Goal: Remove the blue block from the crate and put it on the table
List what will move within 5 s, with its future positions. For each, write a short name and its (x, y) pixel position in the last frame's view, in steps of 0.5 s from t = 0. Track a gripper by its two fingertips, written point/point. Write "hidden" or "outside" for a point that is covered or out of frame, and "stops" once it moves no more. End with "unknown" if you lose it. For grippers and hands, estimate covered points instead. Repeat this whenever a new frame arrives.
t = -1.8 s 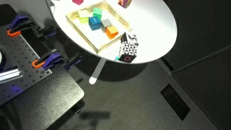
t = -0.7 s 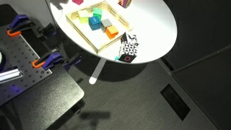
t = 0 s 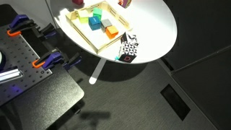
black gripper: outside outside outside outside (90, 2)/(82, 0) (92, 10)/(84, 2) (96, 18)/(88, 8) (97, 23)/(90, 14) (98, 25)/(90, 16) (99, 26)/(91, 18) (100, 24)/(93, 16)

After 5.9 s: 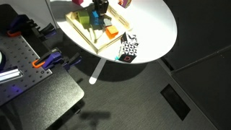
blue block: (97, 18) (109, 16) (119, 15) (128, 16) (137, 17) (147, 23) stops
black gripper: (100, 19)/(96, 13) (111, 17)/(107, 11) (122, 16)/(118, 10) (130, 16)/(126, 11) (137, 16)/(132, 10) (137, 16)/(127, 7) (127, 13)/(117, 4) (119, 8)/(109, 1) (114, 4)/(105, 0) outside outside

